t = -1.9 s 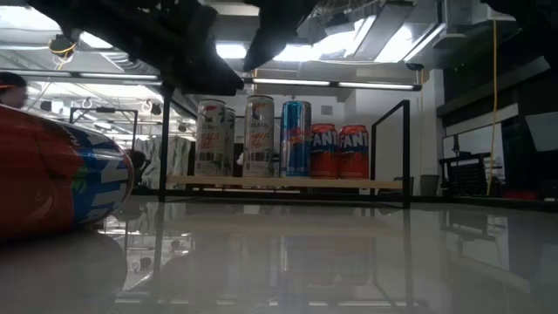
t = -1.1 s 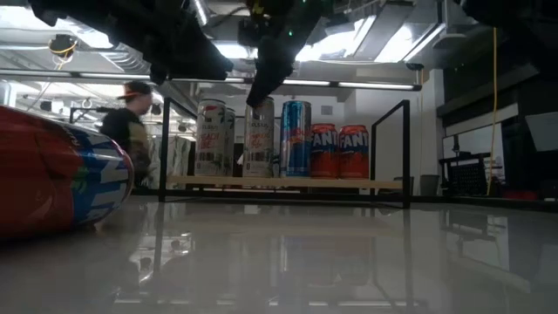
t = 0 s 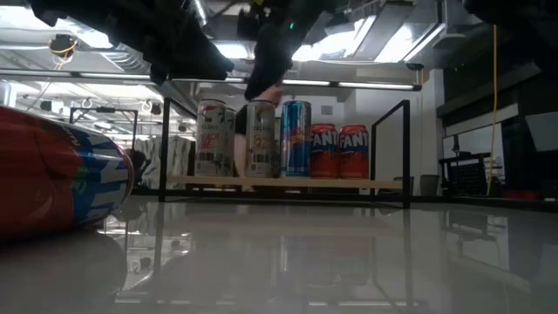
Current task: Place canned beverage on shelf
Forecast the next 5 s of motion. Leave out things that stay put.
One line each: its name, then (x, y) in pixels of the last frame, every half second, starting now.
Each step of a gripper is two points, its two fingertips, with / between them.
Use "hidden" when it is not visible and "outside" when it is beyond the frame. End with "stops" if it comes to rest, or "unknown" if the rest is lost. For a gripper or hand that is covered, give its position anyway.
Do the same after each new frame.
robot's left gripper: (227, 75)/(232, 68) (237, 24)/(236, 9) (236, 18)/(233, 2) (240, 44)/(237, 11) (240, 47)/(239, 13) (240, 47)/(238, 10) (230, 30)/outside (111, 71)/outside (1, 61)/(37, 16) outside outside
robot's right gripper: (247, 97)/(247, 99) (278, 26)/(276, 33) (342, 17)/(335, 30) (352, 17)/(345, 32) (349, 15)/(342, 30) (349, 16)/(342, 30) (344, 14)/(337, 28) (334, 6)/(328, 21) stops

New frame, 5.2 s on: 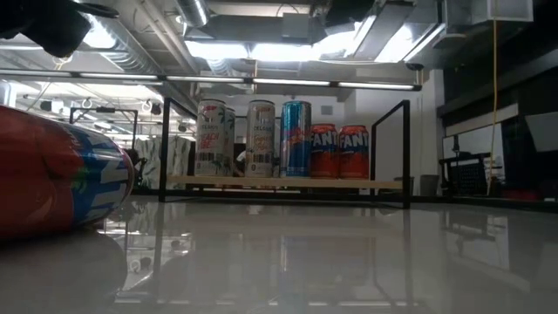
red Fanta can: (45, 173) (44, 173) (42, 173) (41, 174) (44, 174) (52, 173) (61, 172) (66, 171) (53, 172) (41, 174) (55, 172)

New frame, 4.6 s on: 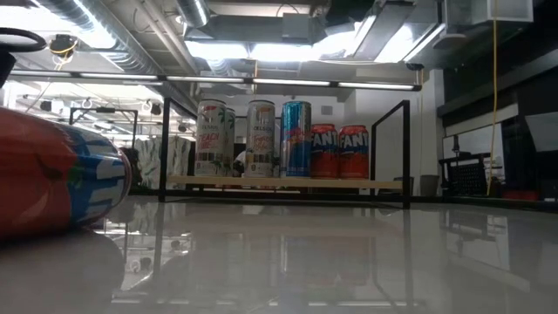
red Fanta can: (41, 174) (58, 172) (55, 172) (54, 173) (55, 173) (56, 174) (77, 174) (99, 175) (116, 175) (127, 176) (128, 176)
slim white Celsius can: hidden hidden hidden hidden hidden (92, 150) (128, 141) (165, 132) (187, 126) hidden hidden
robot's left gripper: outside outside outside outside outside (65, 166)/(94, 165) (142, 133)/(168, 127) (190, 108)/(214, 102) (203, 101)/(227, 100) (203, 119)/(227, 119) (201, 124)/(226, 124)
robot's right gripper: (333, 6)/(328, 21) (333, 5)/(328, 21) (333, 5)/(328, 21) (333, 6)/(328, 21) (333, 6)/(328, 21) outside/(315, 9) (313, 3)/(311, 16) stops

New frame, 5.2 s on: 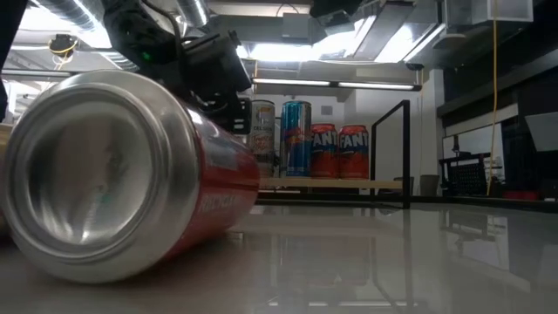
robot's left gripper: (201, 124)/(226, 125) (202, 130)/(227, 132) (203, 130)/(228, 132) (203, 130)/(228, 132) (200, 134)/(232, 137) (200, 132)/(232, 139) (201, 120)/(233, 126) (199, 113)/(231, 122) (198, 115)/(229, 124) (198, 104)/(228, 115) (196, 99)/(226, 109)

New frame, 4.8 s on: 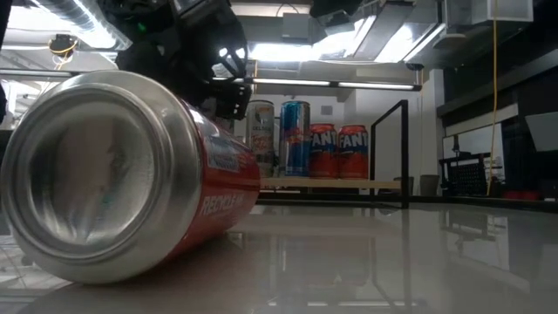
slim white Celsius can: (194, 126) (195, 125) (196, 125) (197, 125) (198, 126) (199, 126) (200, 126) (202, 127) (207, 131) stops
robot's left gripper: (197, 98)/(227, 108) (197, 97)/(228, 106) (200, 93)/(230, 105) (201, 92)/(229, 105) (202, 91)/(229, 106) (204, 92)/(232, 105) (205, 91)/(235, 102) (205, 90)/(234, 102) (213, 78)/(238, 97) (213, 77)/(238, 96) (217, 72)/(241, 93)

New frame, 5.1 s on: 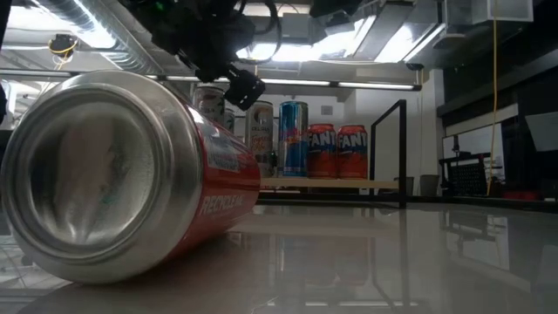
robot's left gripper: (218, 70)/(241, 91) (227, 61)/(254, 77) (230, 42)/(260, 54) (239, 88)/(264, 96) (218, 126)/(242, 137) (218, 131)/(241, 142) (231, 82)/(251, 82) (210, 25)/outside (58, 75)/(72, 46) outside outside

